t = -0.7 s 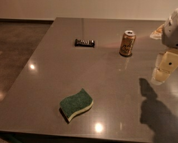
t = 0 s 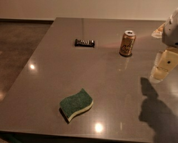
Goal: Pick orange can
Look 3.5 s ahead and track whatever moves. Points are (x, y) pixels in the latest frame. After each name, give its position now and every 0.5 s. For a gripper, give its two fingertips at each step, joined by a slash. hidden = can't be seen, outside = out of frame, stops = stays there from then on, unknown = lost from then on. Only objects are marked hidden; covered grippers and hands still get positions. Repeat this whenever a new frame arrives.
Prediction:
orange soda can: (128, 43) (128, 43) (128, 43) (128, 43) (128, 43) (127, 43) (127, 41) (126, 39)
robot gripper: (154, 81)/(152, 35) (146, 69)/(155, 33) (139, 58)/(157, 31) (132, 48)/(149, 31) (125, 46)/(138, 33) (121, 44)/(131, 35) (121, 41)/(128, 34) (120, 39)/(126, 34)

